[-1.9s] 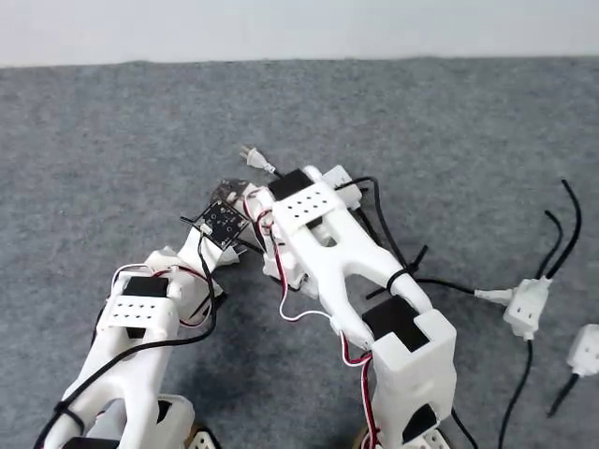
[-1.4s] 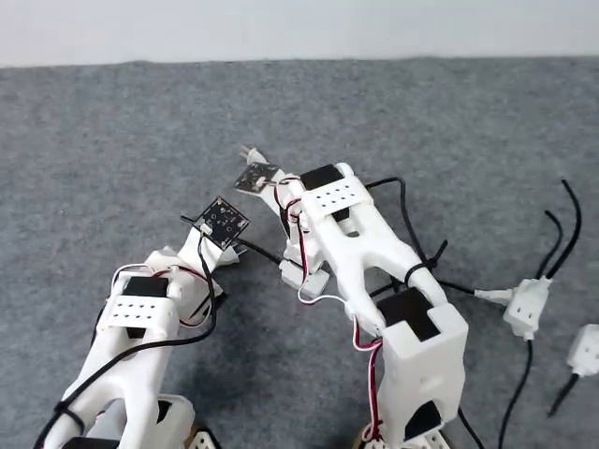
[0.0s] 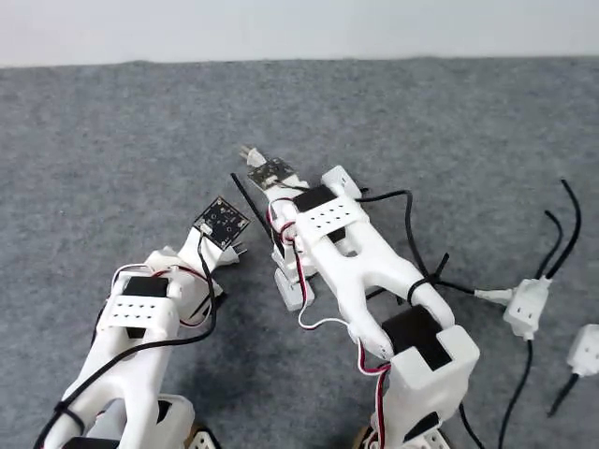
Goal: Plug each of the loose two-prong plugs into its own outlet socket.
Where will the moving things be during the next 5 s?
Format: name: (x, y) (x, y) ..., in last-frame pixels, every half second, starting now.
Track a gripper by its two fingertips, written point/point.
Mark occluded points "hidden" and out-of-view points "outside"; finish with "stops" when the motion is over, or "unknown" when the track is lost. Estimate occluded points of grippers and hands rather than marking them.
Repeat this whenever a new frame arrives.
left gripper: (185, 276)/(202, 292) (185, 276)/(202, 292) (185, 276)/(202, 292) (185, 276)/(202, 292) (184, 276)/(201, 292) (183, 276)/(200, 292) (182, 276)/(199, 291) (170, 277)/(189, 290) (161, 278)/(182, 289) (152, 279)/(174, 287) (144, 280)/(167, 286)
right gripper: (301, 270)/(318, 258) (302, 272)/(318, 262) (299, 279)/(316, 268) (296, 280)/(314, 271) (298, 278)/(317, 270) (299, 275)/(319, 268) (277, 272)/(300, 265) (267, 276)/(290, 270) (263, 282)/(286, 277) (255, 291)/(279, 284) (257, 289)/(280, 283)

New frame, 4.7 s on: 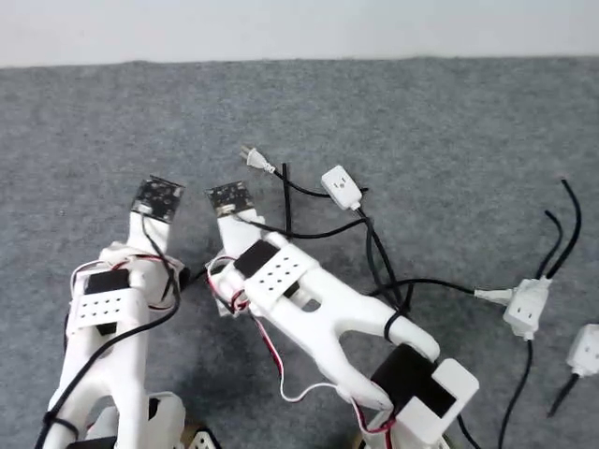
white multi-outlet socket with black cord: (282, 256) (285, 256) (289, 256) (296, 254) (310, 253) (317, 253) (317, 253) (328, 251) stops
right gripper: (251, 295)/(274, 287) (261, 286)/(284, 280) (270, 277)/(294, 273) (284, 269)/(307, 267) (303, 265)/(326, 264) (309, 276)/(332, 270) (309, 283)/(331, 275) (328, 280)/(350, 272) (326, 281)/(348, 273) (322, 287)/(346, 279) (324, 289)/(347, 280)

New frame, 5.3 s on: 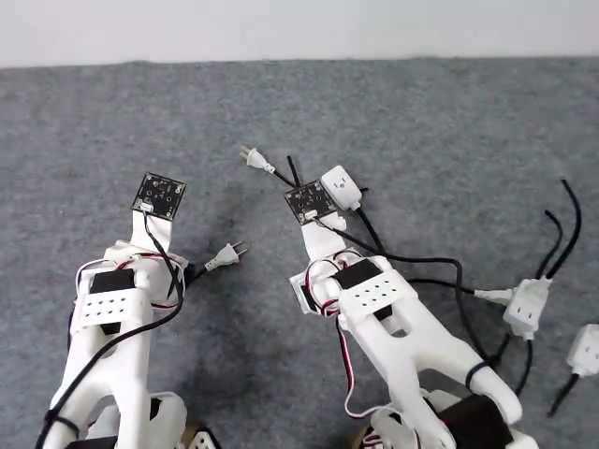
white multi-outlet socket with black cord: (326, 253) (328, 254) (329, 254) (337, 252) (337, 252) (337, 252) (321, 254) (261, 280) (258, 282) (262, 282) (264, 282)
left gripper: (150, 279)/(172, 285) (150, 279)/(172, 285) (150, 279)/(172, 285) (151, 279)/(173, 285) (168, 280)/(190, 287) (182, 283)/(204, 289) (177, 284)/(200, 289) (172, 284)/(195, 288) (145, 284)/(170, 284) (117, 287)/(141, 282) (96, 292)/(118, 282)
right gripper: (325, 290)/(347, 281) (324, 287)/(346, 278) (327, 286)/(348, 277) (338, 265)/(361, 256) (336, 272)/(359, 264) (335, 276)/(358, 267) (316, 272)/(340, 265) (270, 303)/(291, 293) (268, 304)/(282, 288) (258, 293)/(264, 276) (241, 279)/(243, 266)

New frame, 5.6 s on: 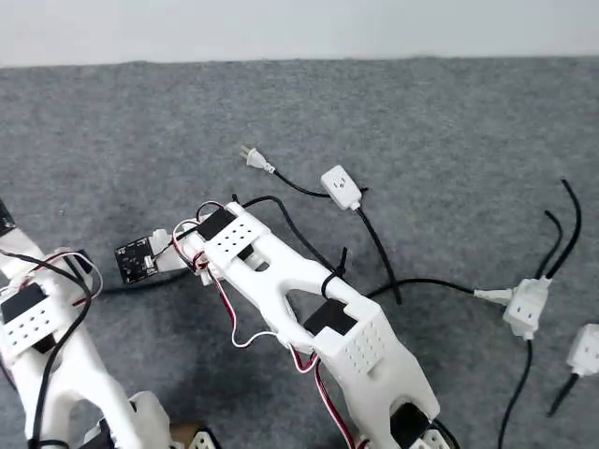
white two-prong plug with black cord: (192, 270) (185, 251) (183, 188) (227, 175) (256, 207) (284, 239) (291, 251) (291, 258) (282, 273) (282, 275) (303, 261)
left gripper: (71, 298)/(91, 283) (71, 298)/(91, 283) (72, 274)/(96, 260) (157, 250)/(178, 255) (177, 260)/(196, 271) (196, 269)/(214, 287) (163, 271)/(183, 280) (126, 271)/(150, 270) stops
right gripper: (221, 261)/(218, 254) (217, 253)/(216, 245) (226, 218)/(231, 212) (271, 219)/(276, 213) (288, 244)/(294, 239) (306, 270)/(313, 265) (304, 280)/(311, 277) (298, 287)/(306, 285) (295, 298)/(302, 296) (297, 300)/(305, 297) (310, 291)/(318, 288)

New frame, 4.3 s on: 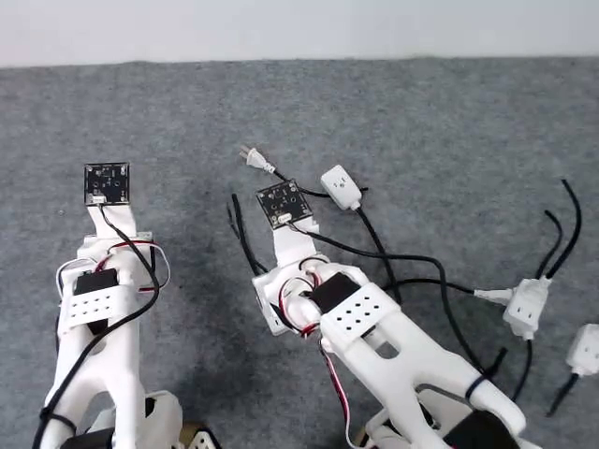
white two-prong plug with black cord: (272, 287) (297, 257) (313, 267) (329, 277) (345, 287) (346, 288) (347, 288) (351, 288) (348, 289) (341, 290) (347, 285)
white single-outlet socket with black cord: (355, 208) (355, 208) (355, 208) (355, 208) (355, 208) (355, 208) (355, 208) (355, 208) (351, 209) (344, 211) (321, 206)
left gripper: (126, 271)/(150, 270) (128, 271)/(150, 273) (132, 271)/(150, 273) (135, 271)/(151, 272) (139, 270)/(152, 272) (142, 272)/(152, 274) stops
right gripper: (292, 307)/(299, 303) (305, 290)/(313, 287) (317, 292)/(326, 290) (329, 294)/(339, 293) (341, 297)/(352, 296) (338, 295)/(353, 294) (335, 293)/(354, 293) (340, 292)/(359, 291) (340, 293)/(357, 291) (335, 295)/(350, 290) (347, 288)/(358, 278)

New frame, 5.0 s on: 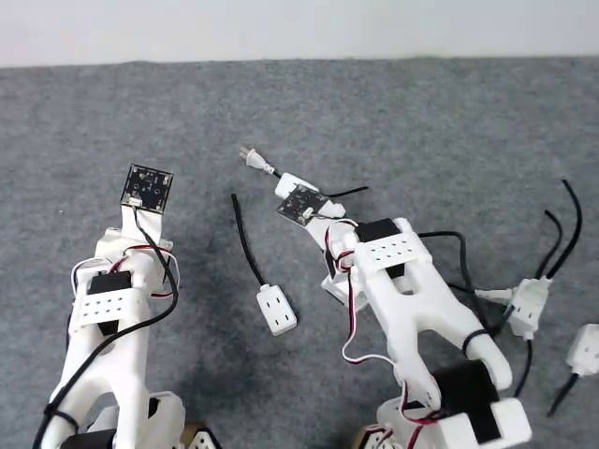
white two-prong plug with black cord: (347, 285) (348, 285) (347, 285) (344, 284) (340, 279) (329, 265) (318, 251) (319, 256) hidden hidden (292, 292)
left gripper: (145, 273)/(153, 275) (145, 273)/(153, 275) (145, 274)/(153, 276) (152, 276)/(161, 278) (172, 272)/(182, 280) (197, 264)/(210, 283) (222, 256)/(238, 287) (228, 271)/(241, 301) (196, 281)/(208, 301) (141, 280)/(156, 286) (131, 281)/(145, 287)
right gripper: (347, 288)/(358, 278) (346, 291)/(358, 281) (343, 289)/(353, 284) (342, 287)/(350, 283) (340, 287)/(346, 283) (333, 285)/(340, 281) (326, 284)/(333, 280) (324, 284)/(331, 280) (321, 287)/(327, 283) (315, 292)/(322, 287) (300, 314)/(306, 309)

